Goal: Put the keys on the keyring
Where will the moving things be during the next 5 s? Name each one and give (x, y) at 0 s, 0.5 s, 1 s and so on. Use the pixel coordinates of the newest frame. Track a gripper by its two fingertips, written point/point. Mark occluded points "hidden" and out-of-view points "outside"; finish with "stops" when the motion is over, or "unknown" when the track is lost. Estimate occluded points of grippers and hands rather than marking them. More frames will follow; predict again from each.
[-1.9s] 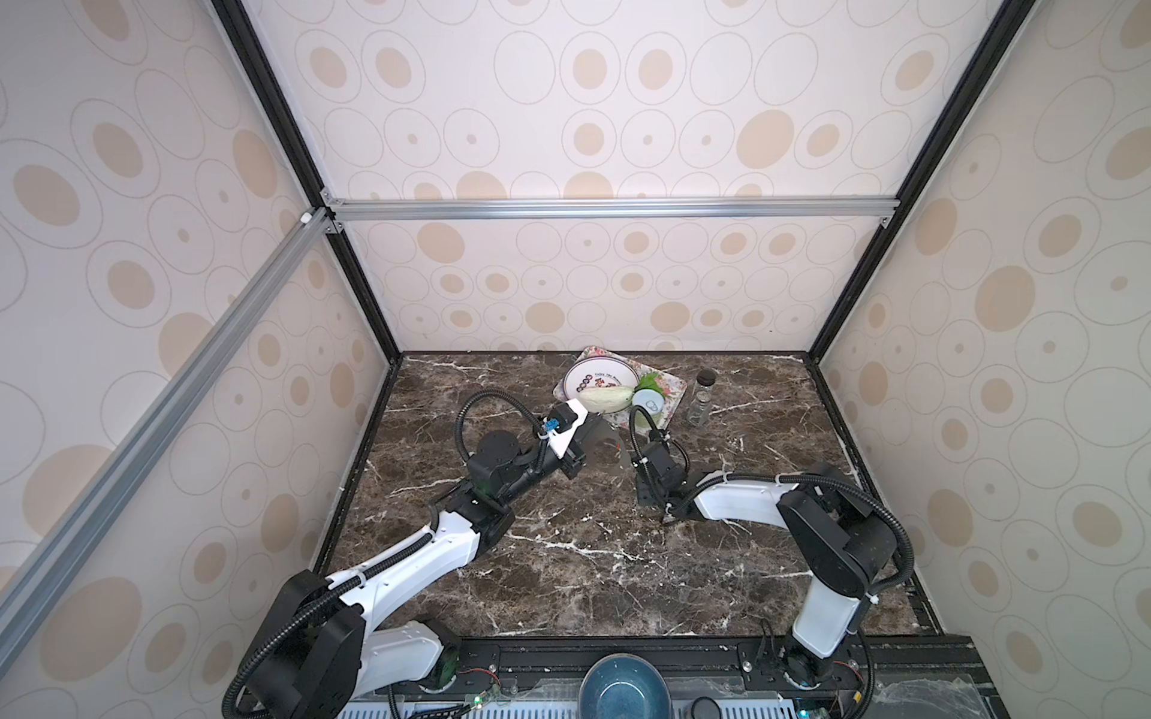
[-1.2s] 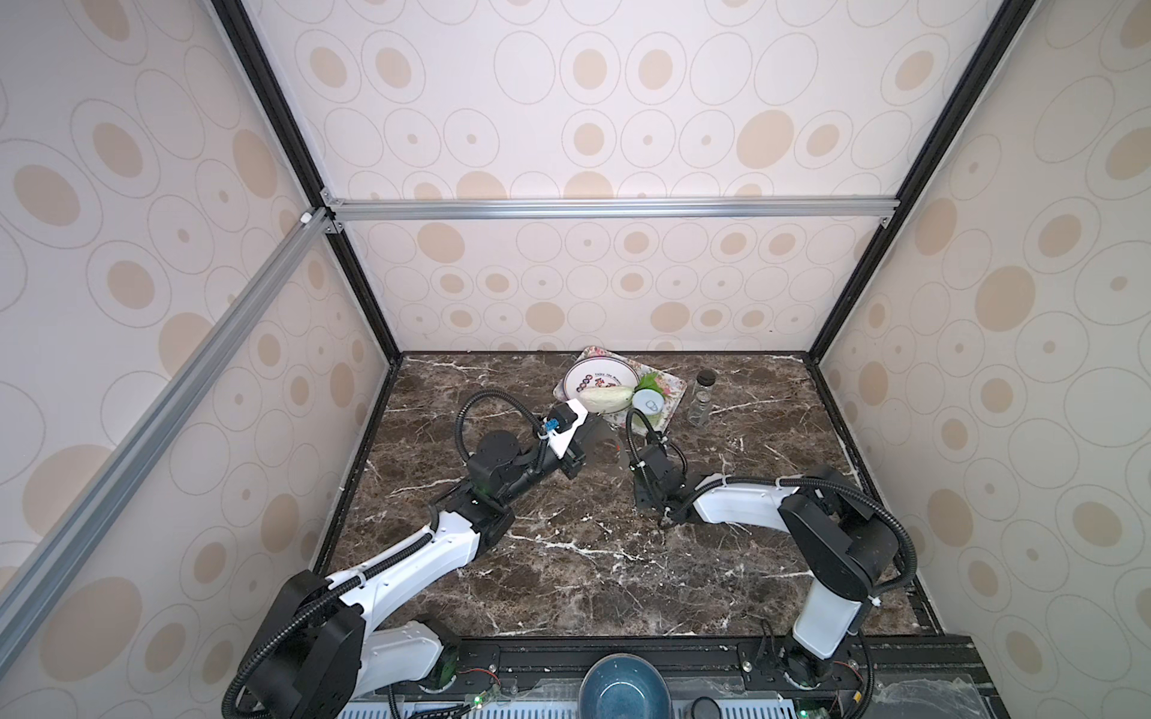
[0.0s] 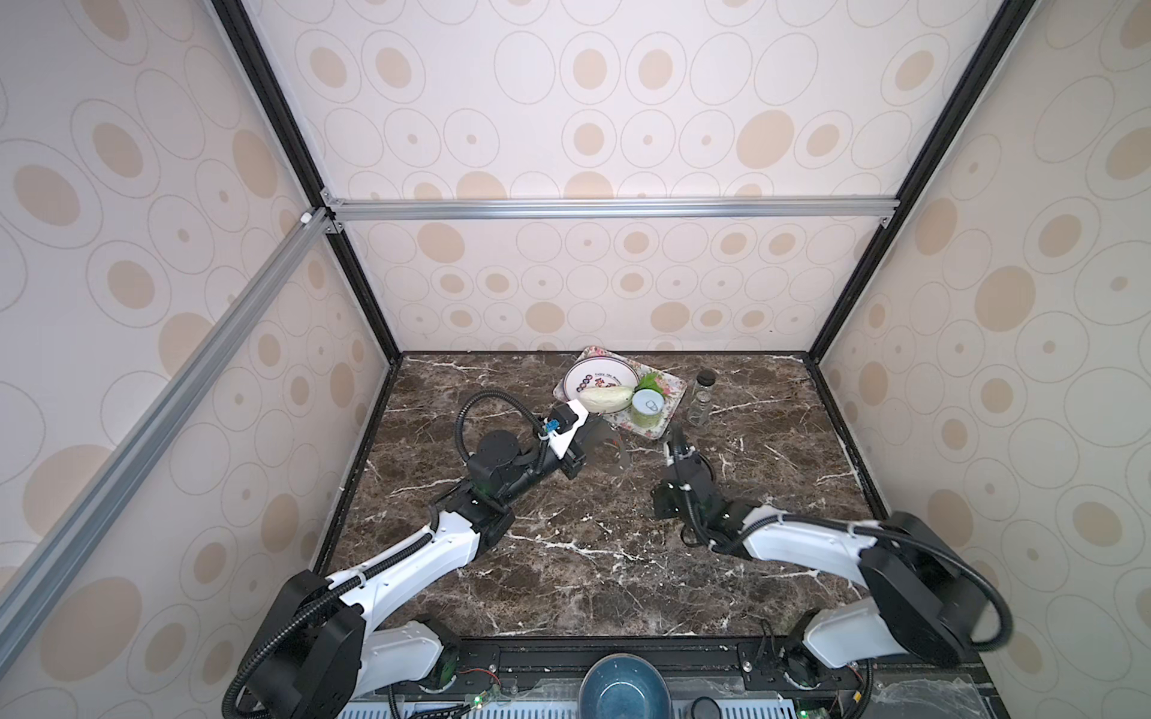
metal keyring plate: (595, 431) (599, 440) (608, 458) (612, 466) (616, 482) (620, 497) stops
key with black tag: hidden (678, 494) (671, 505) (666, 496) (661, 500) (654, 504) (645, 507) stops
robot's left gripper: (601, 417)/(601, 417) (607, 430)/(607, 430) (616, 445)/(616, 445) (622, 457)/(622, 457) (628, 476)/(628, 476) (633, 496)/(633, 497) stops
robot's right gripper: (663, 481)/(663, 481) (679, 486)/(679, 486) (673, 493)/(673, 493) (673, 480)/(673, 480) (661, 494)/(661, 494) (659, 495)/(659, 495) (647, 500)/(647, 500) stops

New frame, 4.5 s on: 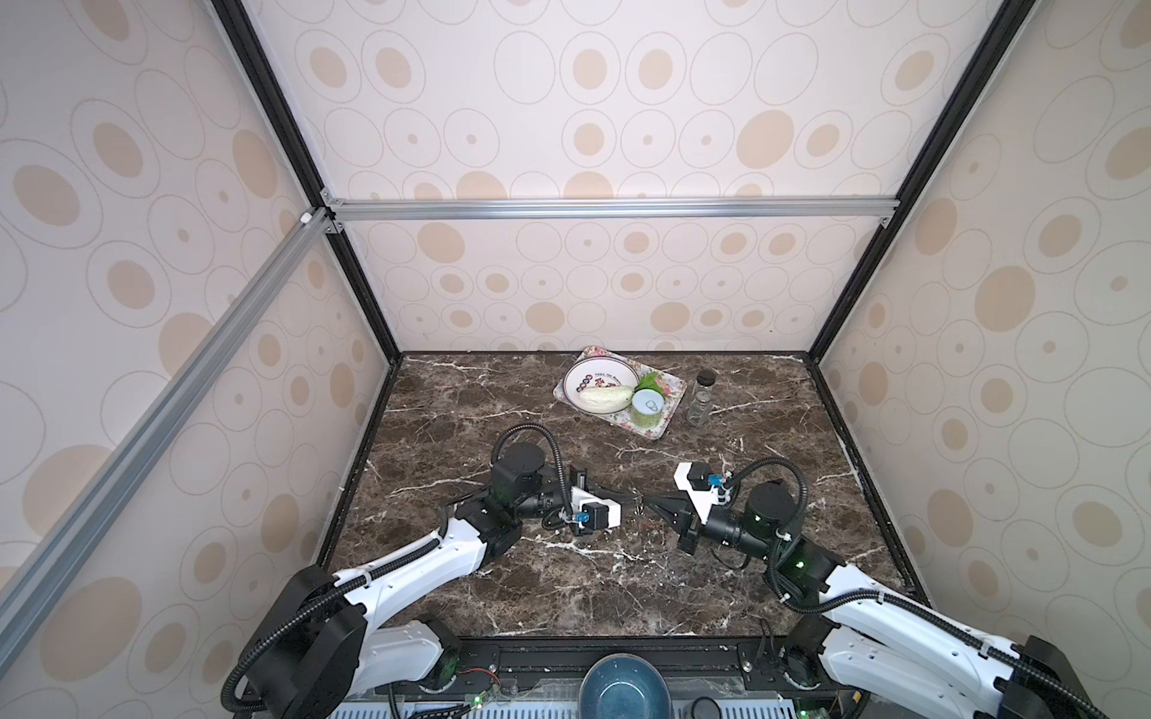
metal keyring plate: (621, 498) (619, 496) (622, 482) (626, 480) (628, 478) (632, 476) stops
key with black tag: (640, 505) (640, 504) (642, 491) (647, 493) (649, 485) (653, 485) (653, 487) (651, 490) stops
robot's left gripper: (634, 500)/(634, 500) (634, 498)/(634, 498) (636, 474)/(636, 474) (639, 472)/(639, 472) (640, 469)/(640, 469) (646, 468)/(646, 468) (647, 470)/(647, 470) stops
robot's right gripper: (645, 496)/(645, 496) (645, 495)/(645, 495) (653, 487)/(662, 475) (665, 477)/(676, 466) (678, 462)/(689, 456) (665, 471)/(674, 462) (653, 485)/(661, 473) (649, 492)/(657, 477) (649, 490)/(655, 480) (651, 484)/(653, 481) (661, 482)/(662, 481)

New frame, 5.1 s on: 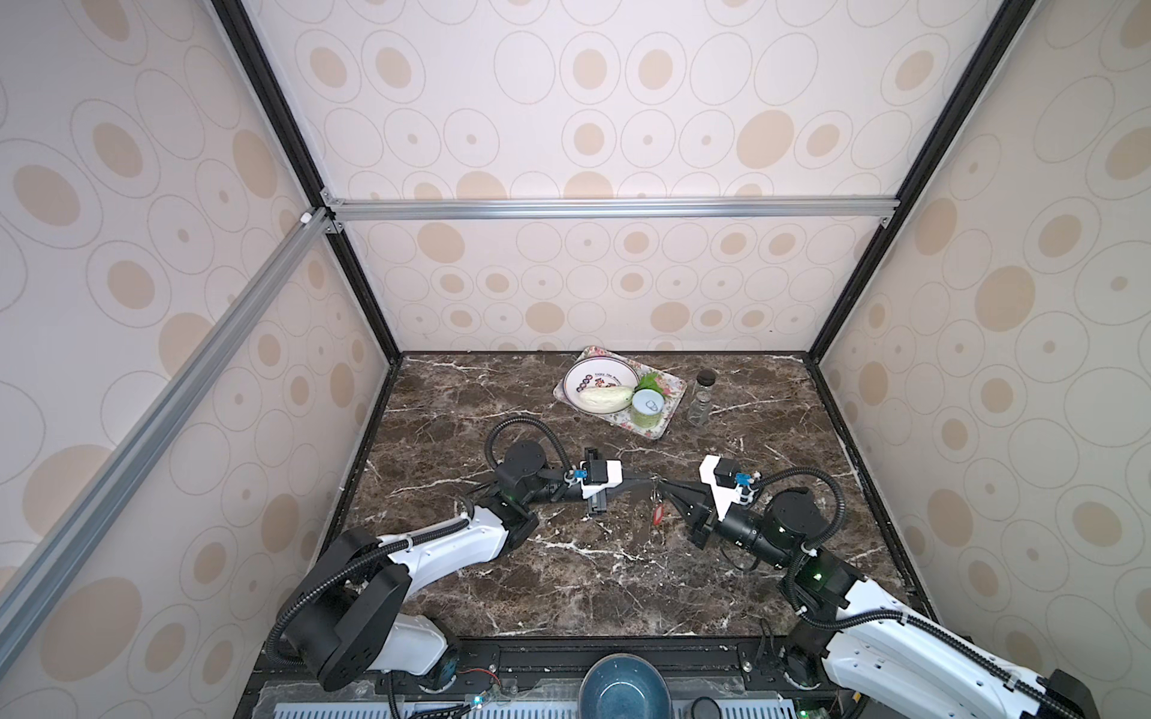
metal keyring plate: (635, 485) (643, 491) (656, 488) (660, 485) (662, 485) (661, 485) (655, 486) (652, 486) (650, 486) (655, 481) (660, 476)

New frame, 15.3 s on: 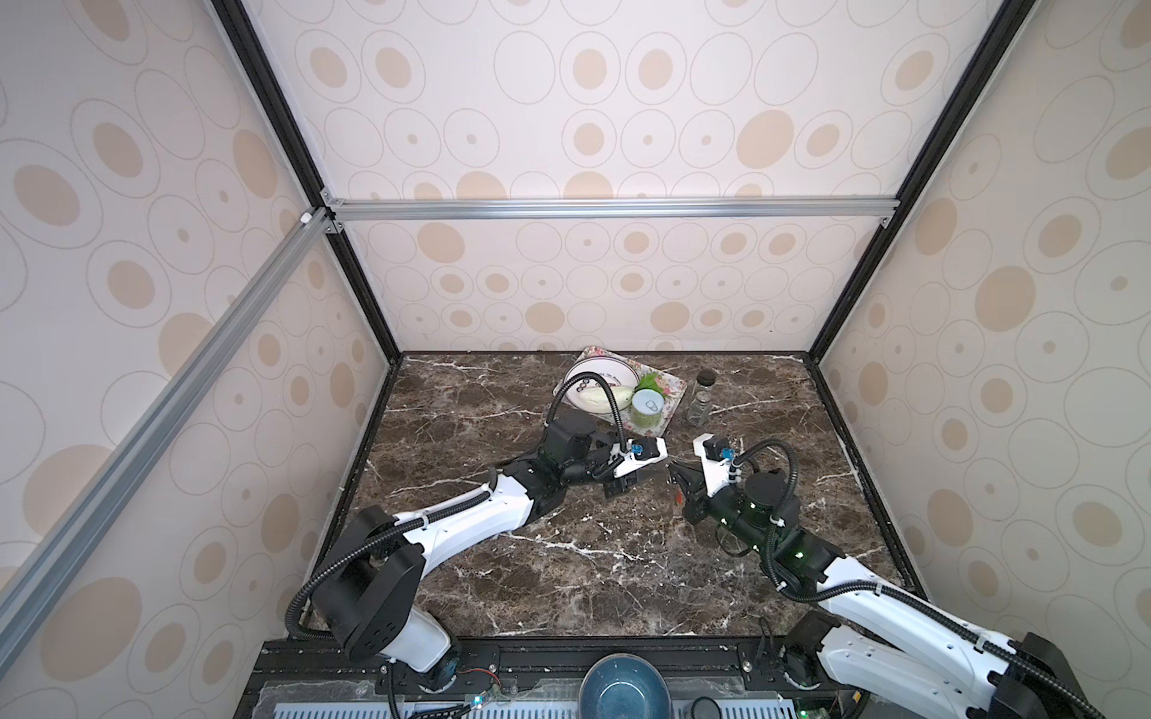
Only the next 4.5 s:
key with red tag: (678, 502) (678, 502) (676, 503) (674, 505) (671, 501) (665, 495) (651, 487) stops

